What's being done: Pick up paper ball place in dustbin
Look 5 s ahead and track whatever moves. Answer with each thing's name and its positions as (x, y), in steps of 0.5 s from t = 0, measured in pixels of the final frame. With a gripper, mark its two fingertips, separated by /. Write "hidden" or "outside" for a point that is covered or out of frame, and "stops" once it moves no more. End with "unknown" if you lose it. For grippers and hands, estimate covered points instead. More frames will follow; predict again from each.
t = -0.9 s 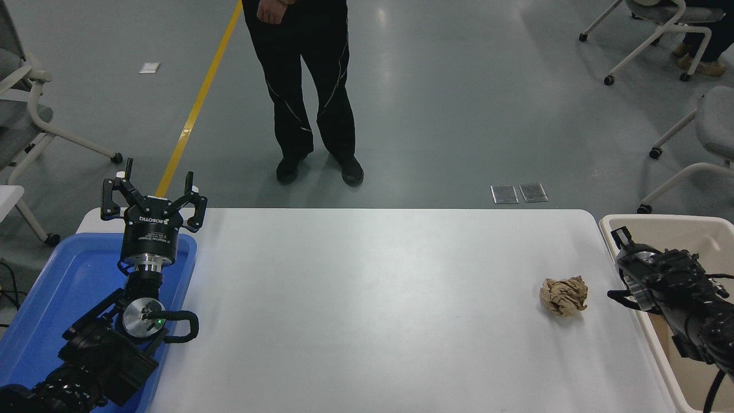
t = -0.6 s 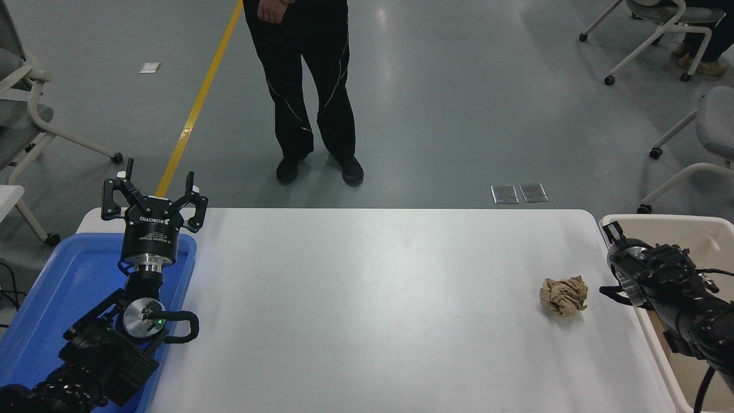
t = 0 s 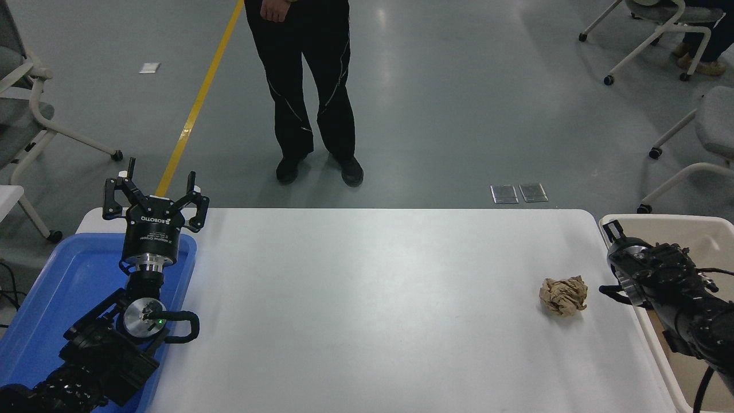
crumpled brown paper ball: (564, 296) (564, 296) (564, 296) (564, 296) (564, 296) (564, 296) (564, 296) (564, 296) (563, 297) (561, 297) (577, 284)
robot's right gripper: (622, 244)/(622, 244) (634, 223)/(655, 262) (600, 211)/(636, 245) (545, 221)/(599, 247) (561, 191)/(628, 206) (594, 217)/(658, 237) (582, 252)/(632, 276) (554, 271)/(596, 298) (546, 282)/(578, 304) (563, 296)/(563, 296) (581, 280)/(581, 280)

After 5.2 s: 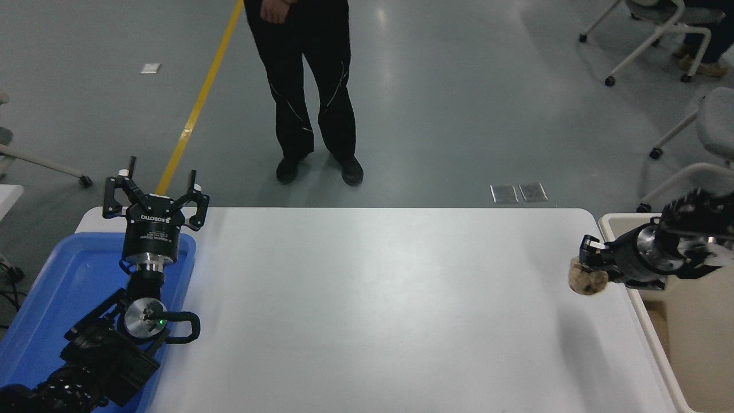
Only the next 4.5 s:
crumpled brown paper ball: (588, 275) (614, 247) (630, 207) (655, 214) (674, 231) (701, 287) (709, 312) (709, 314) hidden hidden
robot's right gripper: (594, 273)/(594, 273) (620, 251)/(620, 251) (628, 199)/(628, 199) (659, 212)/(659, 212) (690, 229)/(690, 229) (712, 290)/(712, 290) (699, 298)/(733, 332) (695, 300)/(733, 341) (666, 280)/(704, 318) (618, 244)/(664, 273)

